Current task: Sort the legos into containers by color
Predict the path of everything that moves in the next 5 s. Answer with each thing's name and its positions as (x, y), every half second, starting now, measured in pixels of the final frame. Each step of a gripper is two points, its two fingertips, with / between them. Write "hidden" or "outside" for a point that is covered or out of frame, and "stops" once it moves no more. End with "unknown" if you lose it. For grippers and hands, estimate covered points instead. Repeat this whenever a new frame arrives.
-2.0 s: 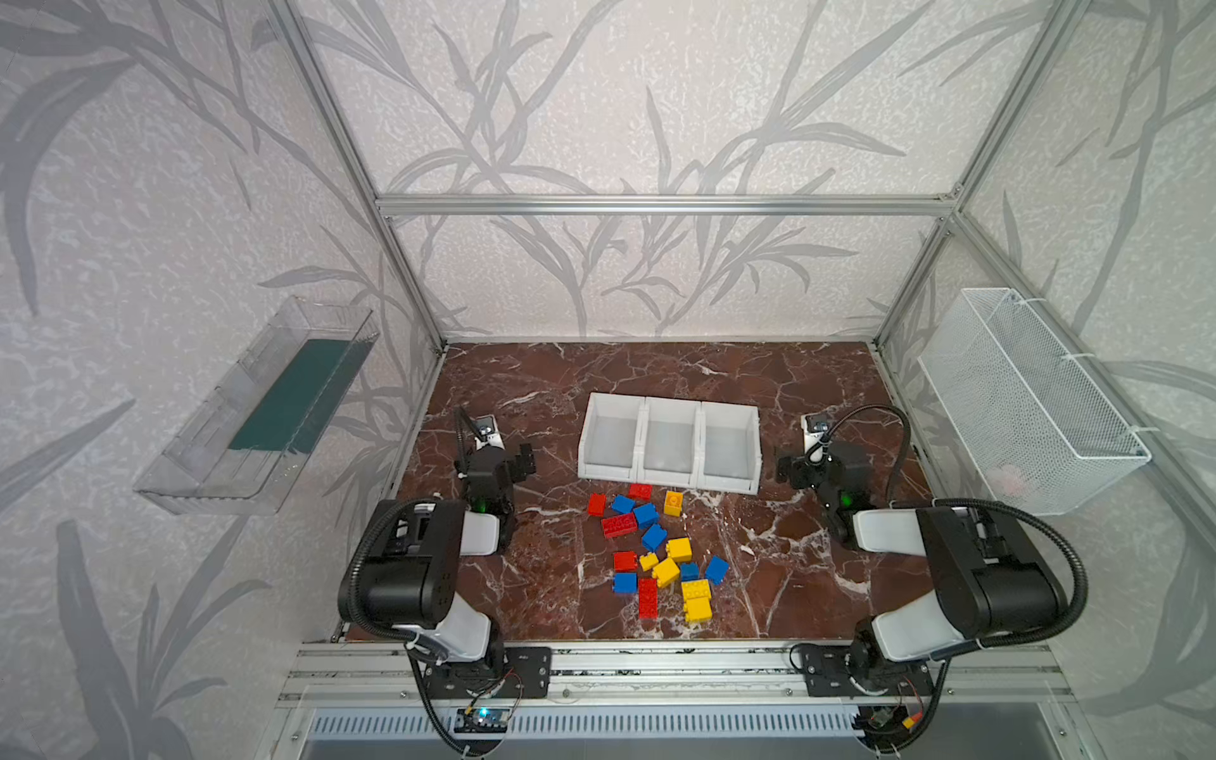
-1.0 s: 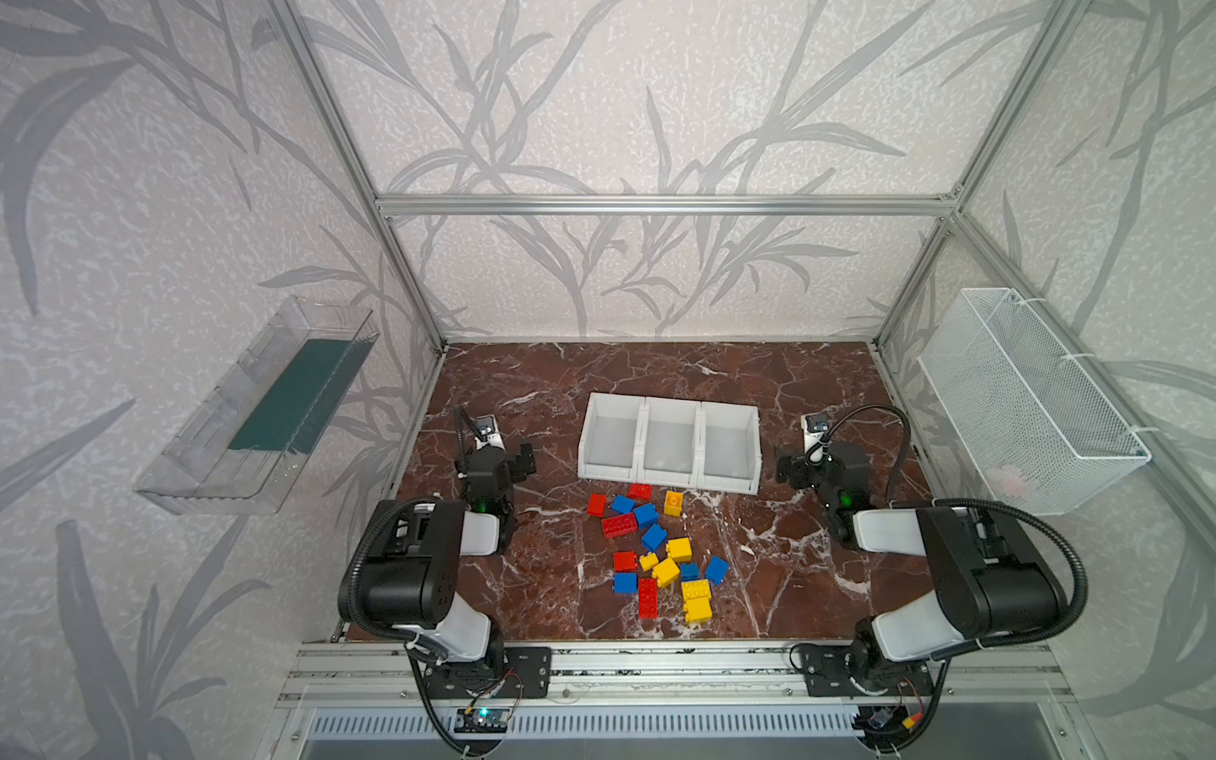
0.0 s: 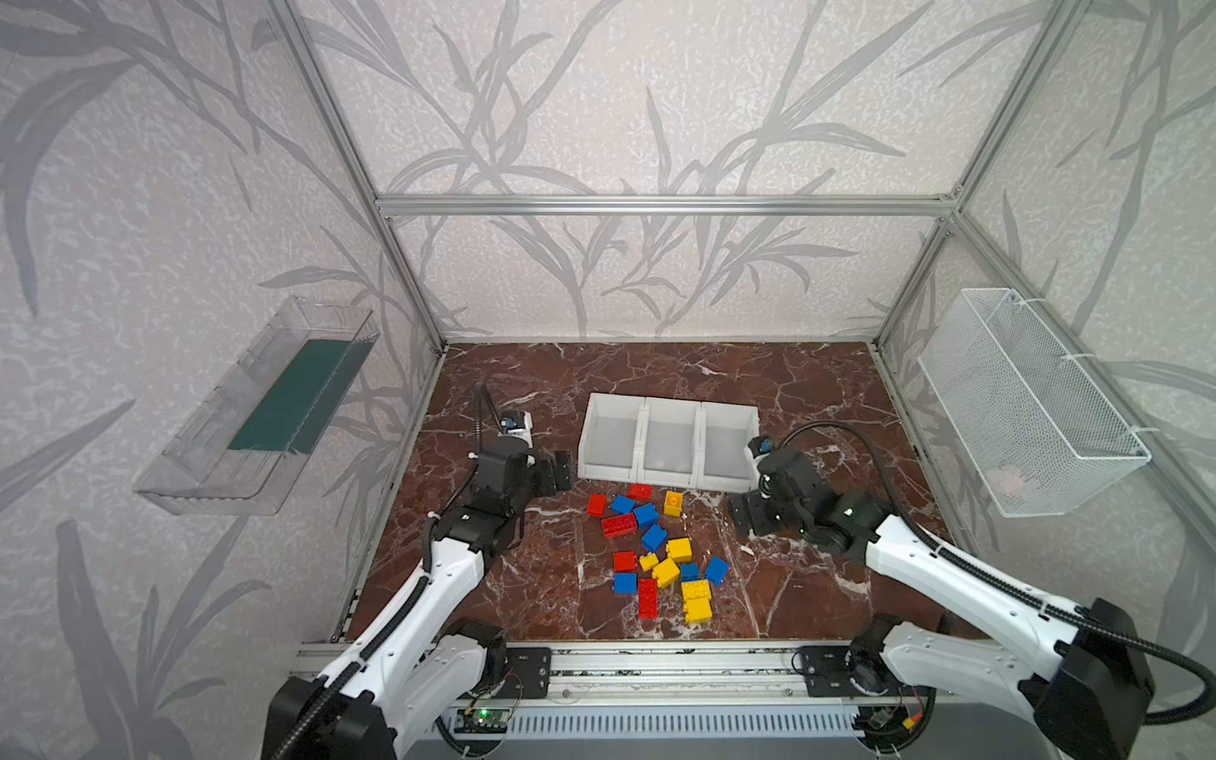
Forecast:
blue lego brick: (716, 568) hidden hidden hidden hidden hidden hidden hidden hidden (714, 458) (714, 458)
robot's left gripper: (521, 458)/(567, 453) (537, 484)/(581, 478) (542, 487)/(586, 482) (544, 489)/(588, 483) (547, 491)/(590, 485) (547, 492)/(591, 485) (547, 492)/(590, 485) (549, 496)/(592, 489) (578, 493)/(621, 494) (640, 489)/(677, 502) (658, 498)/(687, 510)
robot's right gripper: (729, 506)/(774, 492) (711, 577)/(750, 561) (705, 570)/(743, 559) (725, 568)/(755, 563) (731, 562)/(751, 561) (723, 539)/(738, 536) (720, 456)/(734, 454) (709, 466)/(738, 461) (721, 450)/(757, 446) (758, 508)/(797, 509) (758, 507)/(796, 510)

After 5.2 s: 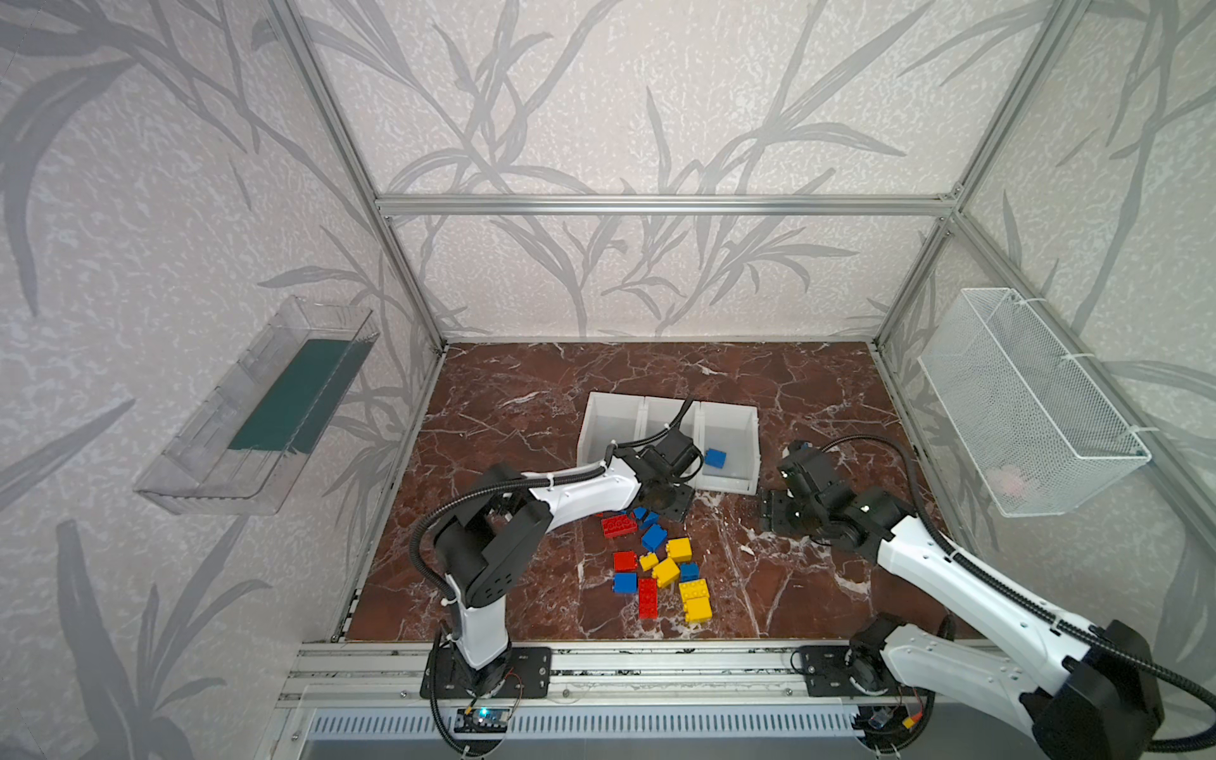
robot's left gripper: (663, 498)/(686, 508) (671, 499)/(683, 505) (668, 452)/(681, 457) (661, 434)/(674, 438) (657, 437)/(682, 443) (621, 458)/(648, 465) (589, 503)/(621, 507) (597, 518)/(629, 527) (610, 517)/(639, 531) (619, 525)/(636, 534) (617, 516)/(629, 522)

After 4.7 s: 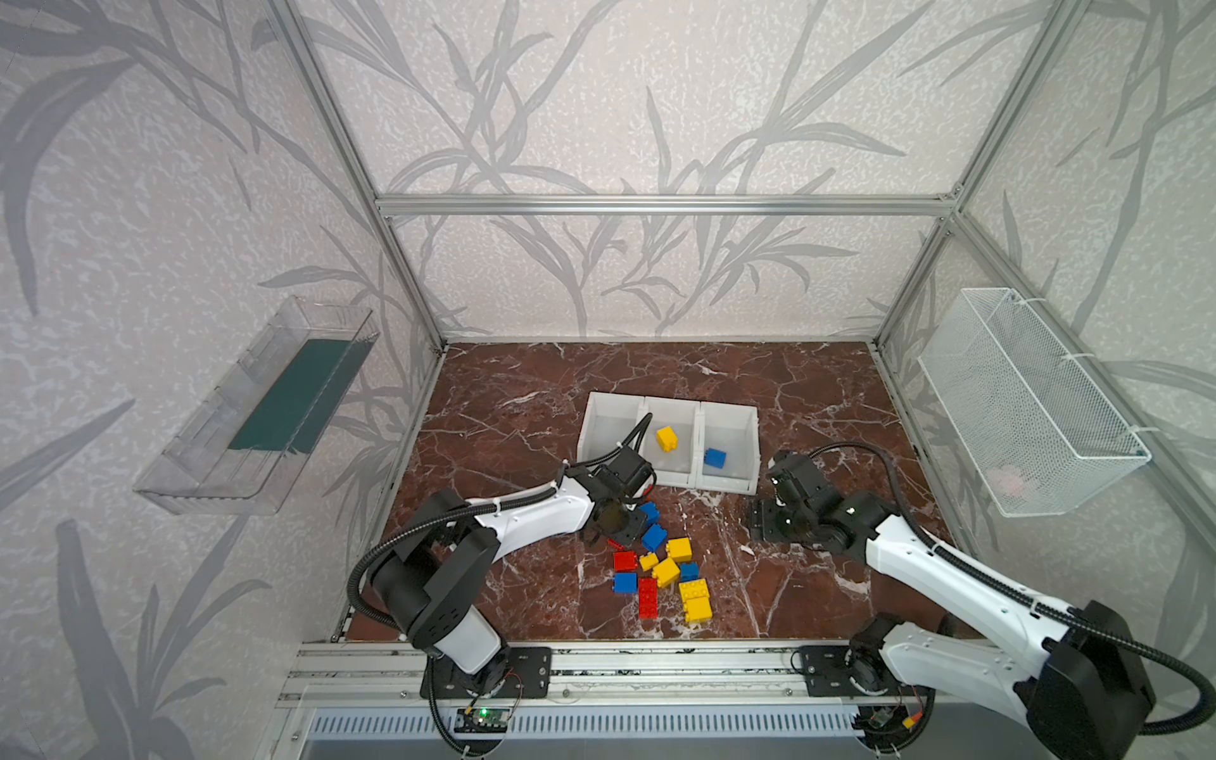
robot's left gripper: (620, 525)/(633, 532) (609, 488)/(622, 493) (600, 433)/(612, 435) (594, 435)/(621, 438) (573, 470)/(602, 470) (560, 491)/(590, 489) (560, 493)/(590, 491) (559, 492)/(589, 490) (558, 490)/(588, 488) (554, 498)/(585, 495) (554, 500)/(584, 496)
robot's right gripper: (746, 521)/(782, 522) (748, 522)/(783, 523) (748, 522)/(783, 522) (743, 519)/(778, 517) (695, 533)/(729, 521) (667, 545)/(701, 531) (665, 553)/(699, 539) (673, 550)/(692, 543) (671, 478)/(690, 470) (652, 435)/(669, 428) (651, 443)/(676, 433)

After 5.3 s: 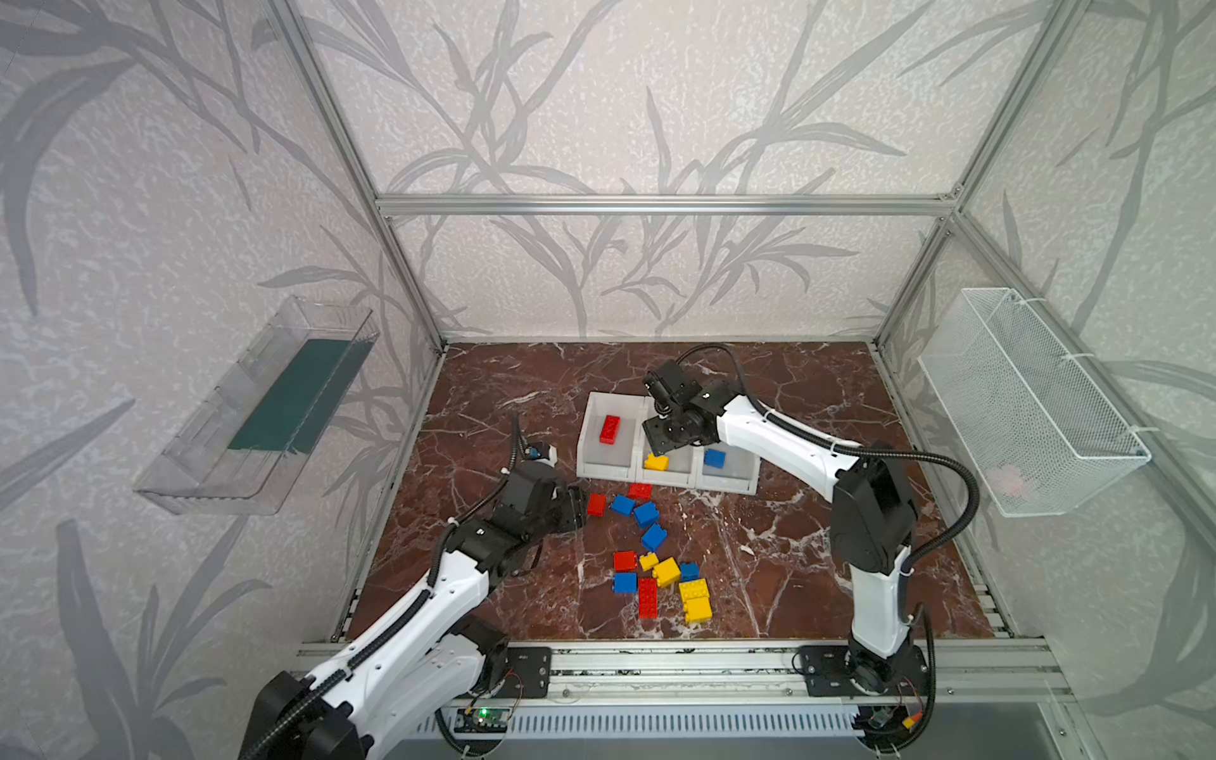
small red lego brick: (597, 505) hidden hidden hidden hidden hidden hidden hidden (617, 456) stops
robot's left gripper: (554, 500)/(584, 496) (558, 507)/(588, 504) (574, 505)/(602, 504) (586, 504)/(609, 506) (592, 502)/(604, 503) (598, 476)/(611, 477) (611, 445)/(624, 446) (605, 448)/(627, 451) (591, 457)/(615, 459) (562, 488)/(589, 487) (560, 492)/(587, 490)
robot's right gripper: (652, 440)/(678, 430) (684, 462)/(713, 453) (720, 505)/(751, 501) (720, 504)/(751, 501) (726, 505)/(757, 504) (726, 506)/(757, 505) (727, 505)/(759, 505) (730, 507)/(762, 508) (728, 510)/(759, 510) (689, 531)/(719, 523) (648, 546)/(678, 532)

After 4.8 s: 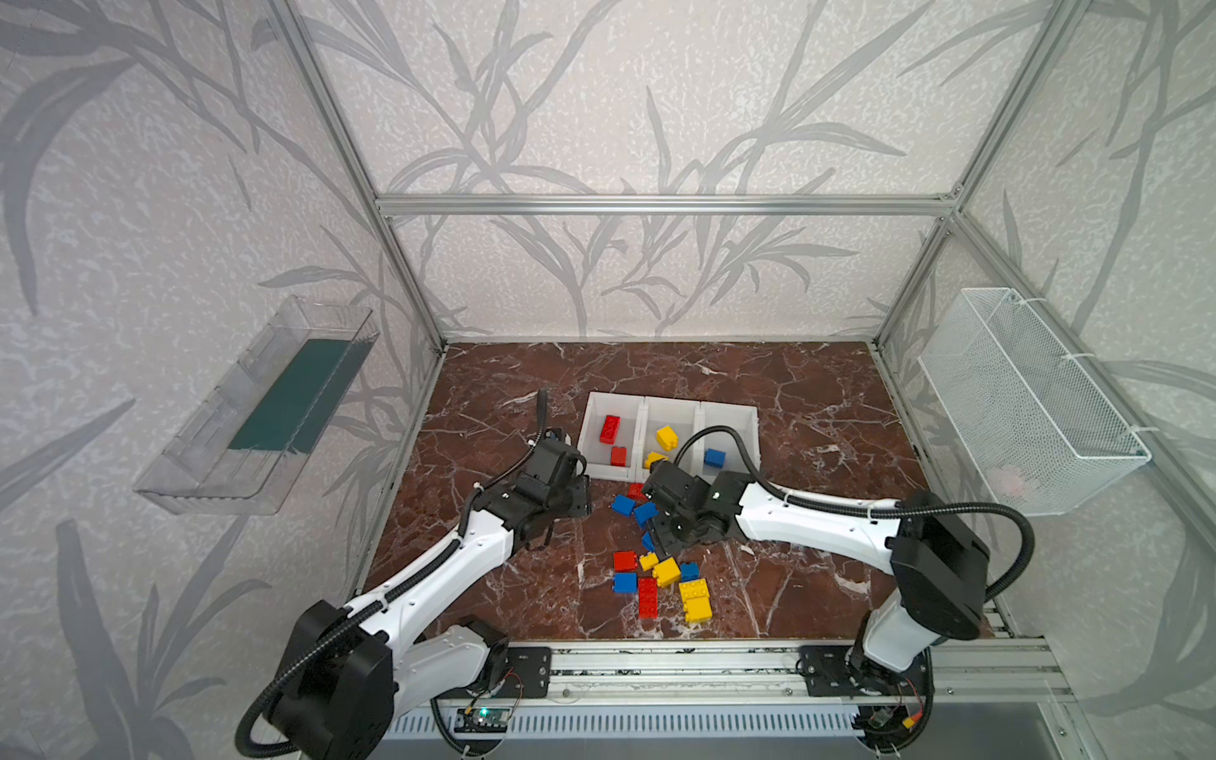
blue lego brick: (654, 538) hidden hidden hidden hidden (737, 467) hidden (737, 464) stops
robot's left gripper: (560, 491)/(587, 490) (561, 495)/(588, 494) (562, 498)/(589, 496) (563, 499)/(590, 497) (567, 500)/(594, 498) (569, 500)/(595, 498) (577, 500)/(604, 499) (621, 496)/(648, 505) (633, 506)/(659, 518) (644, 511)/(664, 522) (653, 512)/(665, 518)
robot's right gripper: (654, 540)/(684, 527) (640, 551)/(668, 535) (650, 545)/(667, 536) (701, 486)/(720, 481) (722, 461)/(741, 457) (714, 458)/(745, 453) (722, 469)/(754, 466) (743, 494)/(777, 495) (751, 504)/(784, 507) stops

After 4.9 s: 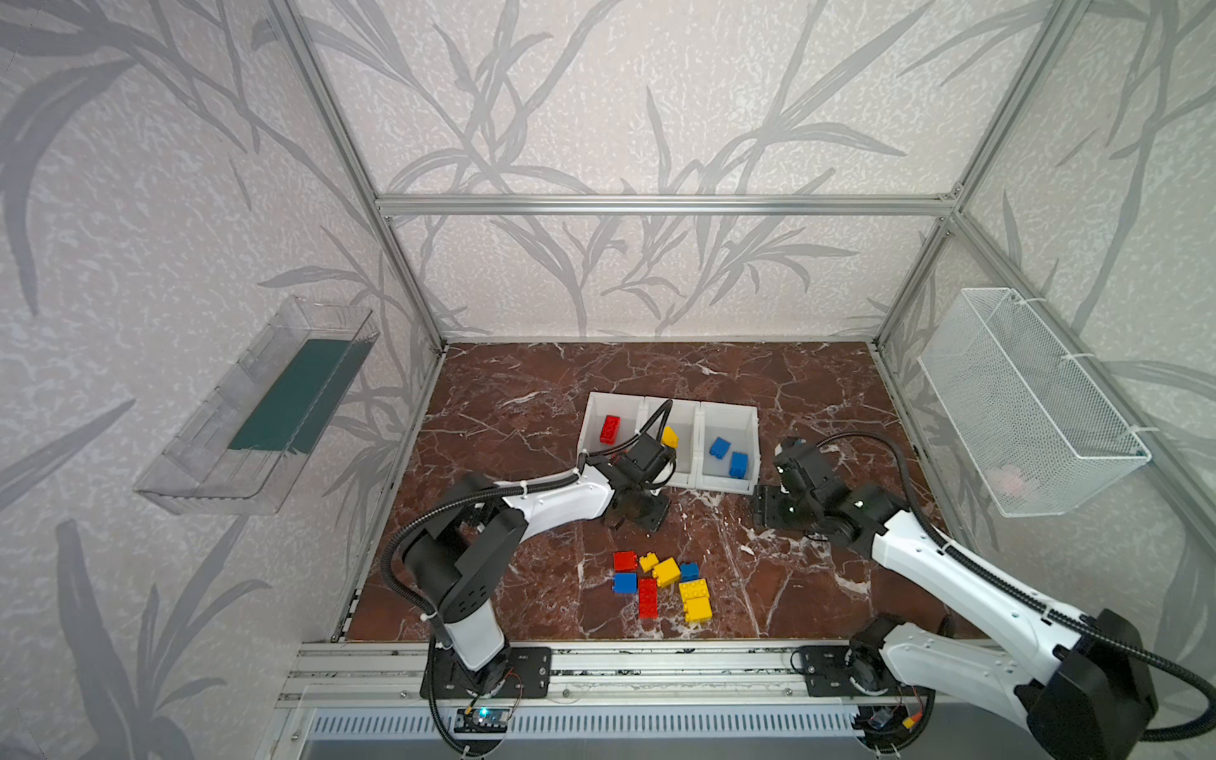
robot's left gripper: (652, 511)/(664, 518) (656, 493)/(668, 499) (699, 435)/(711, 441) (716, 428)/(735, 436) (694, 435)/(718, 443) (616, 439)/(644, 442) (597, 456)/(625, 458) (591, 467)/(619, 468) stops
robot's right gripper: (750, 504)/(784, 507) (753, 507)/(786, 510) (760, 508)/(793, 511) (761, 523)/(795, 525) (760, 533)/(793, 532) (727, 575)/(758, 564) (691, 614)/(725, 594) (682, 619)/(716, 599) (698, 610)/(717, 600) (724, 532)/(744, 526) (676, 448)/(694, 442)

